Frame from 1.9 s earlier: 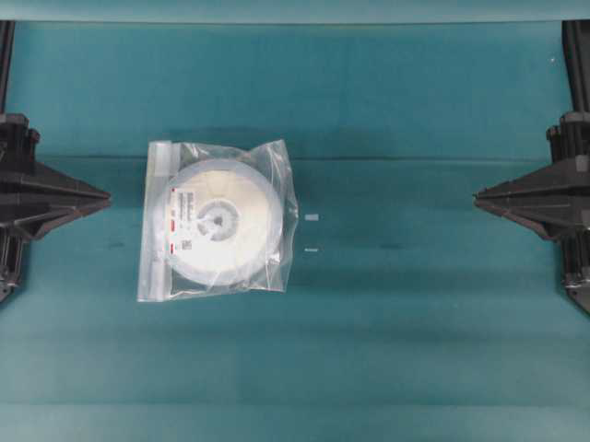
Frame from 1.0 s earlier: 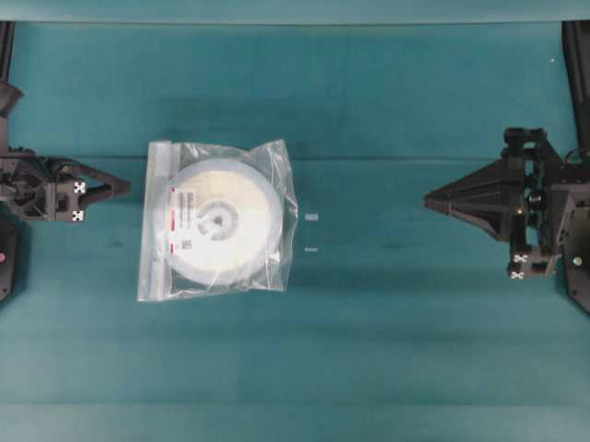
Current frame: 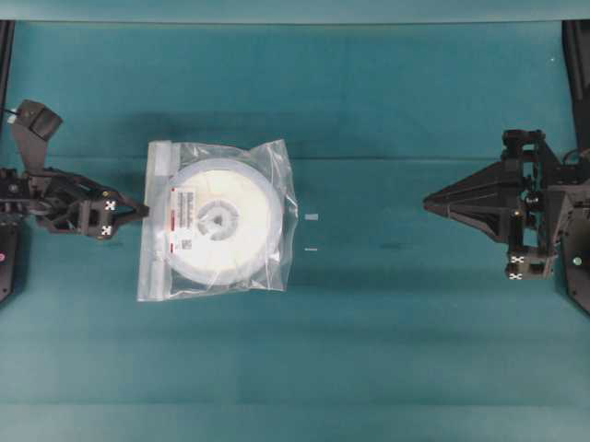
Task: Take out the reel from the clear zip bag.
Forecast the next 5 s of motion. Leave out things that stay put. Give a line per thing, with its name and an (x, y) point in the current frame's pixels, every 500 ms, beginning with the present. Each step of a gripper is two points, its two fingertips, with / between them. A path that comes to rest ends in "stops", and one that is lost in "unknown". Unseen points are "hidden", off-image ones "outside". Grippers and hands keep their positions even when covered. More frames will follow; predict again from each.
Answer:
robot's left gripper: (130, 193)/(154, 211) (142, 197)/(166, 214) (146, 197)/(170, 213) (154, 204)/(158, 206) (156, 205)/(156, 206) stops
robot's right gripper: (433, 201)/(433, 199) (433, 201)/(433, 199) (433, 201)/(433, 199) (434, 201)/(434, 199) (407, 217)/(408, 215) (309, 216)/(342, 198) (282, 224)/(317, 208) (258, 220)/(294, 205) (250, 219)/(287, 206) (250, 217)/(277, 207) (273, 216)/(278, 215)

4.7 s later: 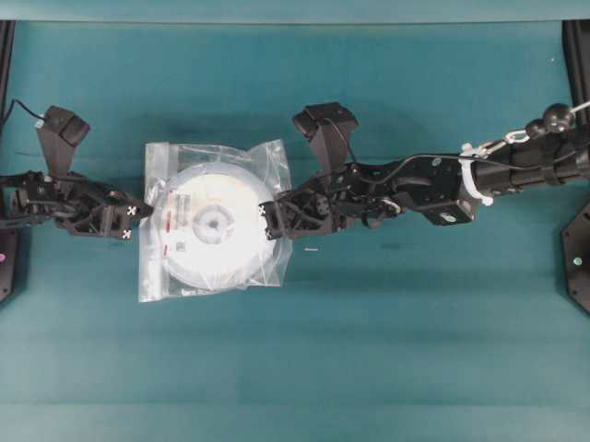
white component reel: (213, 226) (225, 225) (238, 224) (264, 224) (295, 224) (322, 225) (350, 224) (373, 222) stops
robot's left gripper: (153, 207)/(153, 207) (151, 208)/(152, 208) (151, 208)/(151, 208) (151, 208)/(151, 208) (152, 208)/(152, 208) (152, 207)/(152, 207) (153, 207)/(153, 207) (153, 207)/(154, 207) (152, 207)/(152, 207) (152, 206)/(153, 206) (141, 196)/(164, 215)
robot's right gripper: (265, 217)/(274, 214) (274, 215)/(279, 214) (296, 216)/(301, 215) (323, 219)/(328, 218) (355, 222)/(360, 221) (381, 226)/(385, 225) (414, 222)/(418, 221) (436, 223)/(440, 222) (436, 223)/(441, 223) (418, 223)/(458, 223) (418, 223)/(457, 223)

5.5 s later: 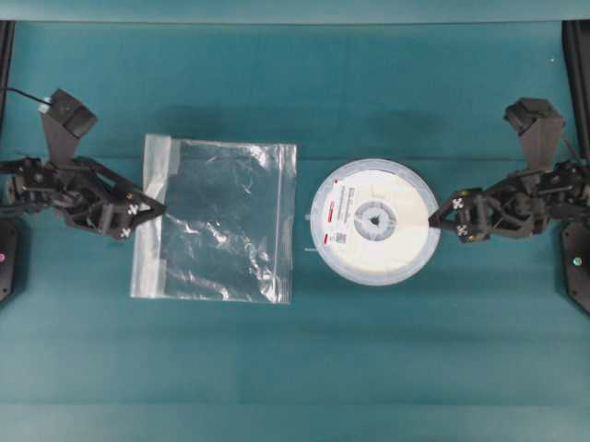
robot's left gripper: (145, 183)/(170, 209) (131, 181)/(147, 222) (121, 174)/(122, 234) (108, 173)/(106, 235) (103, 171)/(100, 234) stops
robot's right gripper: (425, 220)/(461, 216) (450, 219)/(466, 181) (470, 248)/(472, 186) (504, 235)/(499, 167) (508, 234)/(503, 165) stops

